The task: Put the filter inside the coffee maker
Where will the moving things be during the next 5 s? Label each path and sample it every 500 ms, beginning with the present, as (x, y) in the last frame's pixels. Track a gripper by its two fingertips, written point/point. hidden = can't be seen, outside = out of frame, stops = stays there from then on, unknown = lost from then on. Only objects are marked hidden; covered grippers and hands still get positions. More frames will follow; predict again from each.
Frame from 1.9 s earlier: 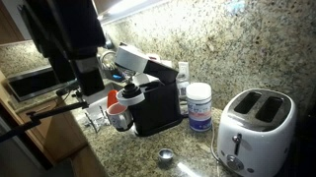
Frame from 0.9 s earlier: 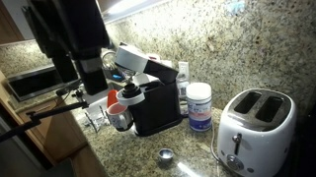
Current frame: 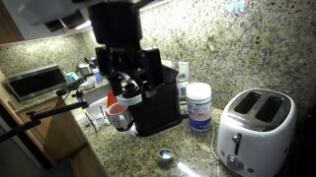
gripper: (147, 106)/(119, 95) (175, 115)/(146, 105) (178, 119)/(152, 102) (183, 116)/(157, 97) (183, 116)/(157, 98) (177, 131)/(154, 111) (176, 147)/(157, 128) (186, 150)/(168, 131) (185, 160)/(167, 140) (176, 162)/(158, 142) (163, 160)/(147, 140)

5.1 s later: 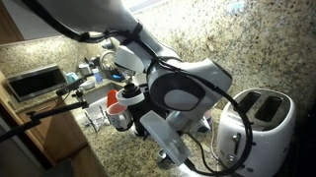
small metal filter cup: (165, 155) (165, 155) (165, 155) (165, 155) (165, 155) (165, 155) (165, 155) (165, 155) (165, 155) (161, 152) (159, 149)
gripper: (162, 160)/(146, 140) (162, 156)/(147, 136) (163, 156)/(148, 136) (167, 158)/(152, 139) (171, 164)/(157, 144) (176, 163)/(162, 143) (176, 165)/(163, 144) (177, 168)/(164, 146) (171, 161)/(163, 148) (166, 154)/(165, 153) (165, 151)/(165, 150)

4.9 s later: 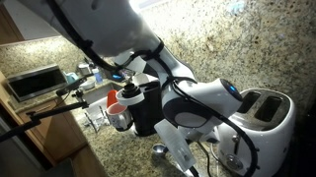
small metal filter cup: (159, 149) (156, 145) (144, 140) (130, 134) (131, 135) (129, 135) hidden hidden hidden hidden hidden
gripper: (165, 151)/(165, 151) (162, 146)/(161, 145) (151, 140)/(151, 140) (140, 134)/(140, 133) (140, 135)/(140, 135) (137, 135)/(136, 134) (134, 127)/(134, 126) (133, 111)/(133, 111) (132, 106)/(132, 106) (128, 99)/(128, 99) (124, 91)/(124, 91)

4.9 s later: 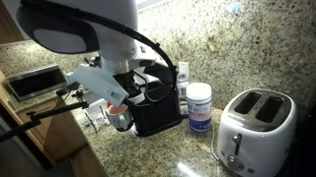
gripper: (124, 92)/(124, 92) (122, 89)/(122, 89) (122, 89)/(122, 89) (120, 87)/(120, 87) (126, 82)/(125, 82) (128, 83)/(128, 83) (131, 83)/(131, 83) (136, 84)/(134, 83) (140, 88)/(130, 80) (138, 93)/(122, 83) (138, 106)/(120, 94)

